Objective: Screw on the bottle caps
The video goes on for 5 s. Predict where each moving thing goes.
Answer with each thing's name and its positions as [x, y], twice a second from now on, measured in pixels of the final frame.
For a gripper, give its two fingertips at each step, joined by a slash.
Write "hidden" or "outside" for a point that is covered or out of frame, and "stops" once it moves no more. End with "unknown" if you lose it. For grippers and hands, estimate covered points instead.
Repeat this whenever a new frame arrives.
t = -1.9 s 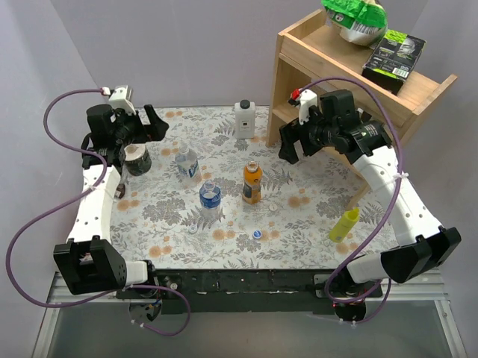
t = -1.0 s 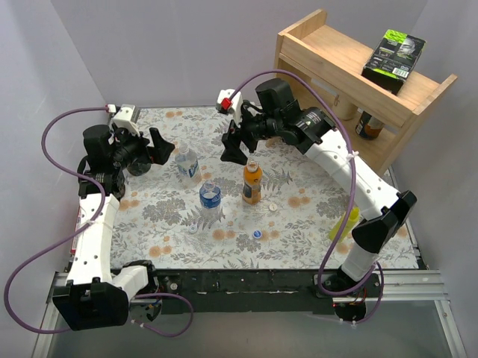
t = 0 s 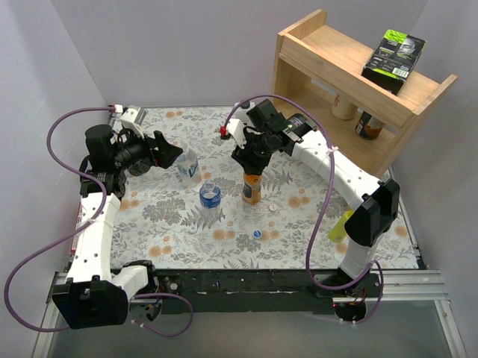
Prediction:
orange juice bottle: [252, 184] [252, 181] [246, 160] [240, 141] [241, 143] [240, 143] [229, 141] [210, 141] [185, 134] [180, 133] [179, 133]
robot's left gripper: [161, 142]/[182, 149] [164, 141]/[184, 149] [202, 135]/[215, 150] [234, 137]/[240, 161] [240, 140]/[245, 165] [245, 149]/[247, 158] [239, 151]/[242, 157] [218, 147]/[223, 155] [193, 138]/[199, 144] [189, 139]/[195, 145] [188, 139]/[194, 145]
robot's right gripper: [247, 173]/[252, 161] [248, 173]/[251, 165] [242, 135]/[246, 125] [241, 134]/[245, 123] [238, 135]/[241, 125] [241, 130]/[245, 120] [269, 109]/[286, 84] [284, 187]/[286, 173] [283, 206]/[279, 191] [277, 211]/[271, 197] [276, 213]/[270, 201]

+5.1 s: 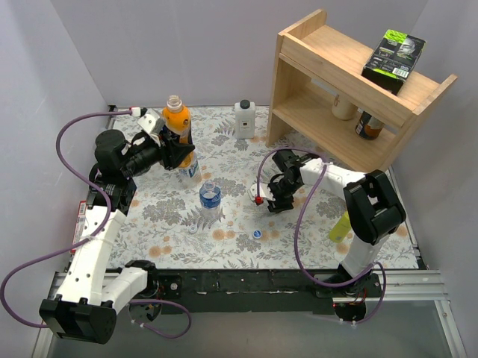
orange juice bottle: [178, 133] [180, 135] [188, 156] [203, 205] [213, 226] [214, 227] [215, 231] [214, 231] [214, 230] [214, 228] [214, 226]
white bottle cap: hidden hidden hidden [251, 177] [237, 198] [228, 211] [222, 218] [222, 219] [222, 218] [220, 216] [219, 213]
robot's left gripper: [188, 139]/[194, 145] [187, 139]/[194, 145] [203, 152]/[207, 159] [216, 204]/[217, 213] [219, 230]/[219, 239] [220, 231]/[220, 240] [220, 235]/[221, 243] [220, 234]/[221, 242] [220, 232]/[221, 240] [219, 229]/[221, 237] [217, 228]/[220, 236]
robot's right gripper: [275, 213]/[270, 201] [275, 214]/[271, 204] [271, 201]/[269, 194] [262, 164]/[262, 155] [238, 205]/[234, 195] [231, 216]/[226, 206] [226, 220]/[220, 211] [226, 219]/[220, 210] [225, 217]/[219, 209] [223, 218]/[218, 209] [221, 214]/[219, 205]

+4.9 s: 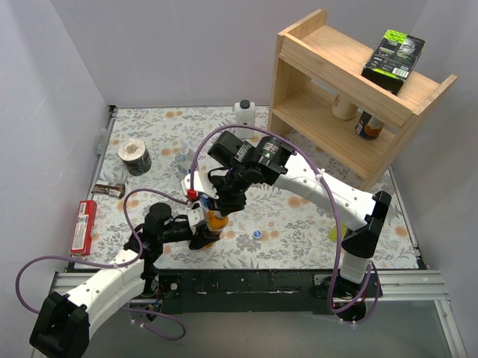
orange juice bottle: [214, 226] [213, 225] [214, 224] [217, 223] [216, 224] [216, 222] [215, 219] [216, 216] [216, 214] stops
white bottle cap: [219, 213] hidden hidden [223, 209] hidden hidden hidden [221, 199] [221, 198] [221, 195] [221, 193]
robot's left gripper: [218, 229]/[220, 236] [217, 228]/[219, 236] [220, 225]/[222, 233] [221, 227]/[222, 236] [221, 228]/[223, 237] [221, 224]/[223, 232] [220, 221]/[223, 228] [220, 223]/[222, 230] [221, 222]/[223, 229] [220, 220]/[223, 227] [218, 215]/[221, 222]
robot's right gripper: [222, 215]/[219, 206] [221, 212]/[221, 203] [233, 220]/[231, 191] [239, 223]/[227, 193] [229, 224]/[217, 195] [231, 226]/[219, 199] [240, 222]/[232, 198] [229, 208]/[222, 179] [227, 216]/[217, 189] [228, 213]/[219, 188] [251, 224]/[244, 202]

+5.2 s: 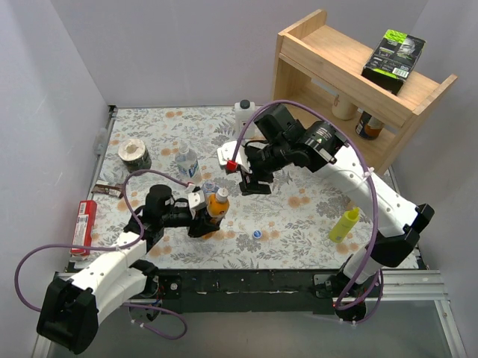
robot's left gripper: [218, 219]/[220, 227] [217, 220]/[218, 228] [218, 217]/[219, 226] [214, 217]/[216, 224] [212, 213]/[215, 220] [216, 220]/[217, 228] [216, 220]/[217, 228] [216, 220]/[217, 229] [211, 214]/[214, 221] [212, 210]/[215, 218] [217, 215]/[219, 223]
robot's right gripper: [242, 195]/[236, 172] [235, 206]/[224, 187] [233, 207]/[224, 193] [227, 199]/[224, 191] [220, 187]/[221, 174] [242, 206]/[233, 187] [235, 205]/[225, 189] [230, 204]/[225, 195] [221, 192]/[221, 184] [229, 187]/[228, 174] [227, 195]/[221, 177]

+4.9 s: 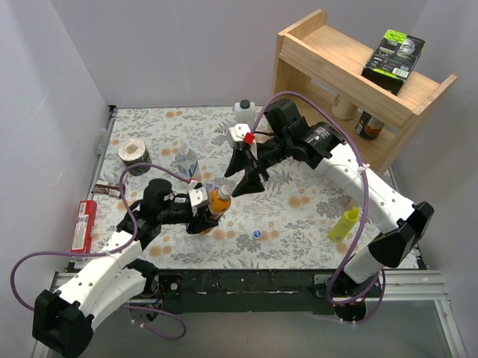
orange juice bottle: [214, 210] [214, 210] [212, 202] [213, 201] [214, 199] [217, 181] [228, 132] [247, 123] [262, 145] [253, 136] [250, 133]
white bottle cap: [225, 192] [223, 192] [220, 178] [220, 177] [220, 175] [226, 157] [258, 112] [264, 105] hidden [266, 124] [260, 115]
robot's left gripper: [216, 215]/[219, 223] [217, 215]/[220, 223] [215, 209]/[218, 216] [217, 207]/[220, 214] [218, 208]/[221, 216] [212, 197]/[223, 220] [181, 153]/[203, 177] [169, 156]/[193, 174] [204, 127]/[222, 144] [239, 134]/[254, 154] [239, 134]/[257, 155]
robot's right gripper: [231, 194]/[225, 176] [223, 194]/[219, 183] [217, 180]/[218, 173] [223, 184]/[224, 169] [216, 186]/[215, 172] [218, 169]/[217, 160] [252, 119]/[254, 110] [261, 112]/[265, 103] [271, 136]/[274, 127] [260, 129]/[263, 120] [254, 121]/[258, 113]

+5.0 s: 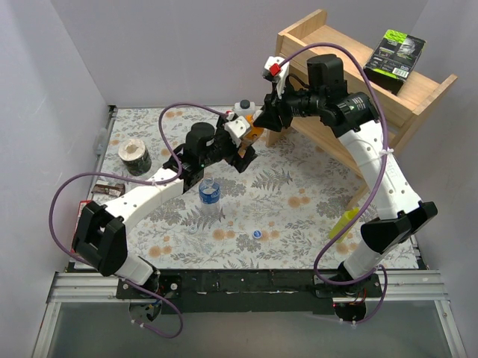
orange juice bottle: [250, 133] [257, 136] [267, 157] [267, 160] [267, 160] [268, 153] stops
white bottle cap: [260, 116] [267, 114] hidden hidden hidden hidden hidden hidden hidden [270, 133] hidden
robot's left gripper: [239, 134]/[257, 155] [200, 124]/[222, 145] [189, 131]/[213, 150] [187, 136]/[210, 155] [187, 139]/[210, 157] [187, 140]/[210, 159] [187, 141]/[210, 159] [186, 141]/[209, 159] [185, 141]/[208, 159] [180, 140]/[204, 155] [139, 135]/[168, 140]
robot's right gripper: [254, 121]/[258, 113] [264, 125]/[269, 116] [266, 144]/[270, 136] [265, 147]/[269, 140] [265, 148]/[269, 140] [264, 148]/[269, 137] [264, 146]/[271, 135] [264, 143]/[272, 130] [264, 141]/[272, 127] [257, 140]/[267, 121] [223, 181]/[223, 157]

